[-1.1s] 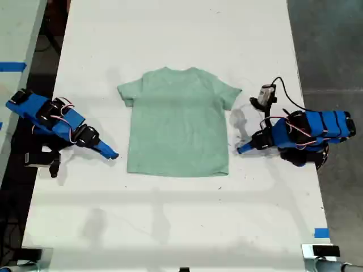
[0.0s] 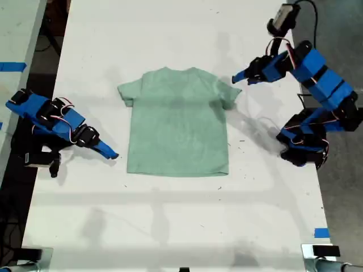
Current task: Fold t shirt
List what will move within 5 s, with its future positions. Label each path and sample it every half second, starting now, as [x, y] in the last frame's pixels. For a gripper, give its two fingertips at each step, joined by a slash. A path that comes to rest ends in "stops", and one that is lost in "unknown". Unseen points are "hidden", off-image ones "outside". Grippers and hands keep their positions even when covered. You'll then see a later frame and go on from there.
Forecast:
robot's right gripper: [247, 79]/[236, 76] [247, 93]/[237, 90] [246, 93]/[244, 93] [212, 79]/[211, 79] [191, 107]/[187, 108] [222, 74]/[220, 74] [238, 124]/[237, 124] [240, 133]/[239, 133] stops

